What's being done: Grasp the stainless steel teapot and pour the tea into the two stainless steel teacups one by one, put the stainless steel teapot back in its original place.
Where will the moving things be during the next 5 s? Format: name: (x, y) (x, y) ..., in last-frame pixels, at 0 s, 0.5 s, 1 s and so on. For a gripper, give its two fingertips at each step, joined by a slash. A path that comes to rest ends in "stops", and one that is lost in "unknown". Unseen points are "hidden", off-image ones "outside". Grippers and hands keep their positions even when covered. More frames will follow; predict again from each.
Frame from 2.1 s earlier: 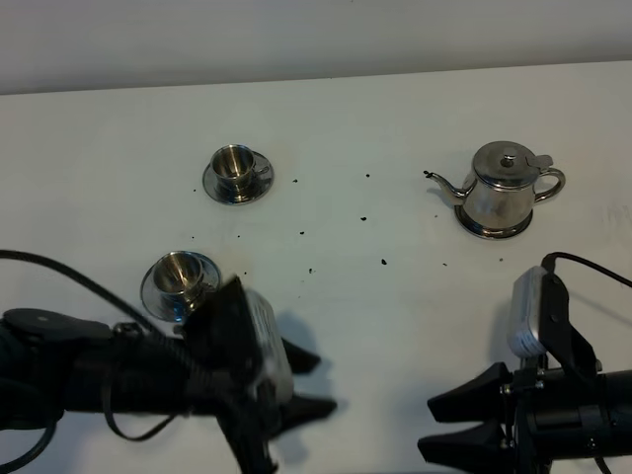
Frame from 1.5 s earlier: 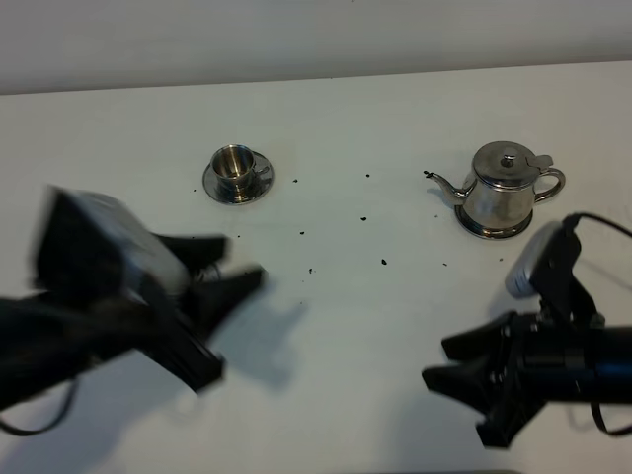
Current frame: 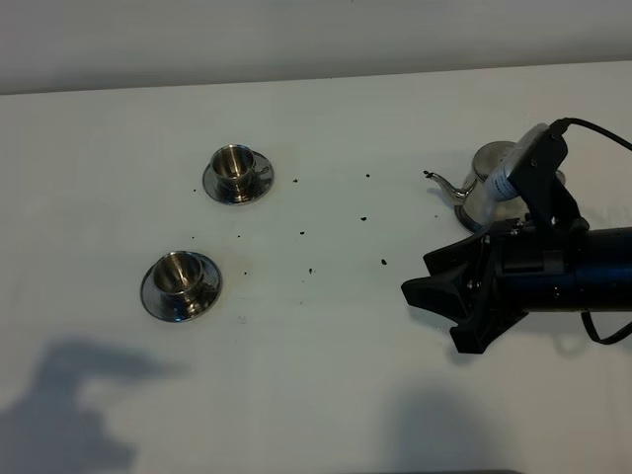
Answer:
right gripper: (424, 259)/(402, 287) (421, 256)/(399, 285) (419, 253)/(397, 282) (413, 238)/(391, 268) (413, 168)/(394, 202) (443, 116)/(436, 149) (511, 144)/(518, 174) (543, 126)/(545, 178) (543, 147)/(545, 196) (544, 163)/(539, 208) (546, 179)/(533, 222)

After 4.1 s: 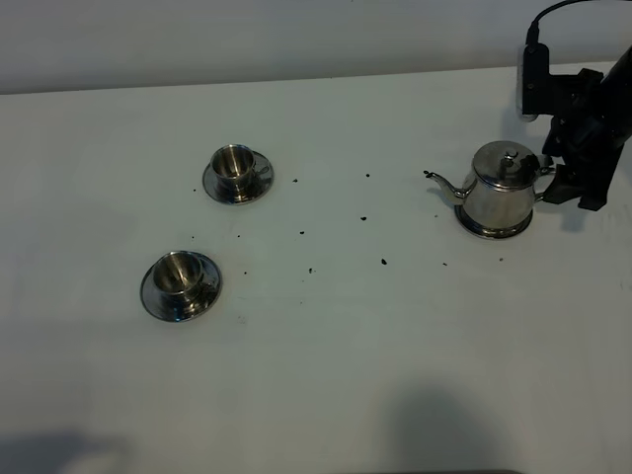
stainless steel teapot: (501, 189) (501, 189) (501, 190) (502, 191) (502, 191) (502, 191) (500, 189) (499, 187) (495, 171) (427, 131) (353, 122)
right gripper: (543, 152)/(544, 199) (544, 167)/(537, 211) (545, 182)/(532, 223) (536, 181)/(526, 214) (538, 183)/(531, 210) (534, 190)/(529, 218) (539, 198)/(530, 224) (542, 202)/(535, 221) (540, 186)/(534, 203) (472, 145)/(466, 160) (399, 134)/(395, 147)

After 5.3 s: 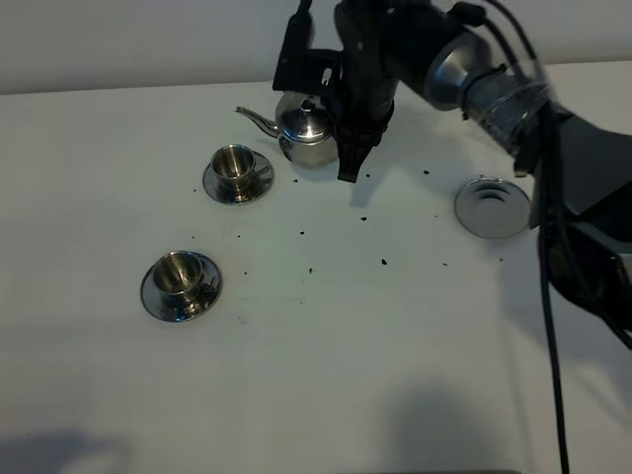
stainless steel teapot: (310, 127) (313, 137) (307, 126) (307, 122) (302, 121) (300, 115) (298, 106) (296, 96) (301, 89) (303, 84) (302, 82)
right gripper: (357, 136)/(354, 148) (356, 133)/(354, 144) (348, 117)/(346, 128) (346, 107)/(344, 119) (340, 101)/(338, 113) (336, 90)/(333, 101) (332, 76)/(328, 85) (330, 63)/(323, 69) (333, 54)/(325, 58) (335, 49)/(326, 52) (333, 46)/(324, 50)

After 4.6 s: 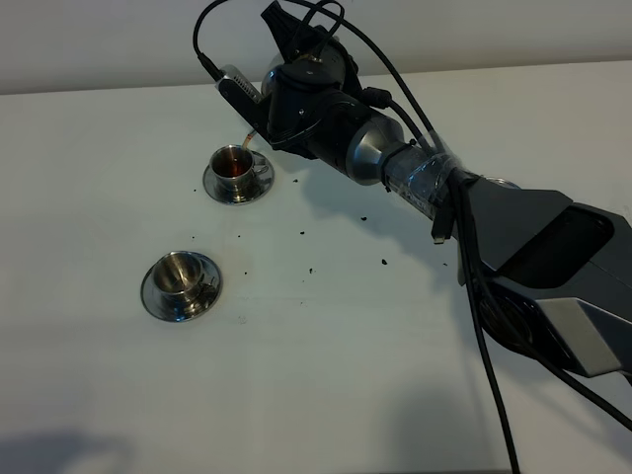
stainless steel teapot: (303, 83) (301, 83) (299, 103) (299, 119) (302, 131) (284, 152) (271, 133) (267, 176) (263, 233) (259, 246) (254, 242)
right gripper: (335, 47)/(326, 51) (333, 46)/(324, 50) (333, 71)/(326, 78) (338, 100)/(331, 109) (346, 133)/(340, 144) (331, 165)/(323, 177) (319, 150)/(312, 162) (312, 182)/(307, 193) (306, 224)/(303, 236) (299, 225)/(295, 235) (294, 210)/(288, 217)

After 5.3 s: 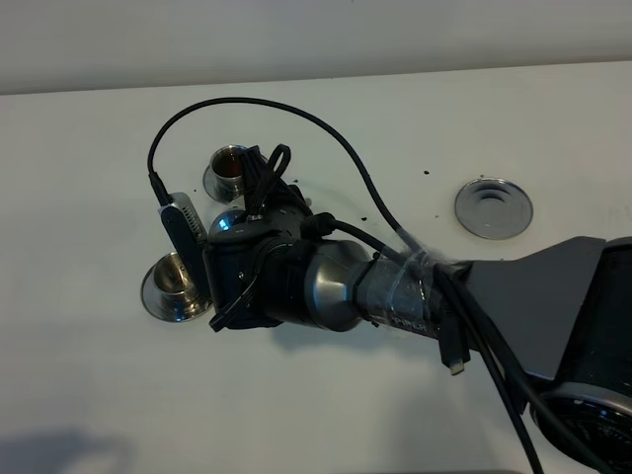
stainless steel teapot: (251, 237) (252, 226) (243, 212) (235, 202) (233, 198) (232, 194) (231, 192) (225, 186) (221, 187) (227, 180) (244, 165)
right gripper: (294, 198)/(286, 202) (293, 184)/(283, 186) (282, 173)/(271, 169) (270, 160)/(257, 154) (268, 153)/(254, 147) (265, 145)/(250, 140) (262, 141)/(246, 134) (256, 135)/(237, 125) (250, 136)/(230, 126) (262, 138)/(246, 133) (292, 139)/(283, 143)

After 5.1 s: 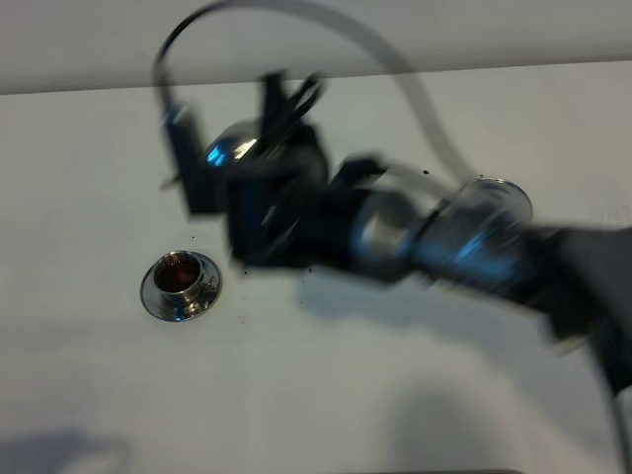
stainless steel teapot: (248, 161) (386, 118) (419, 140) (332, 227) (366, 209) (436, 173) (510, 167) (506, 174) (502, 181) stops
right gripper: (299, 139)/(291, 145) (433, 149)/(424, 160) (465, 175)/(454, 187) (380, 256)/(369, 268) (412, 238)/(402, 250) (480, 203)/(470, 215) (549, 204)/(537, 216) (545, 211)/(532, 221) (540, 217)/(527, 227) stops

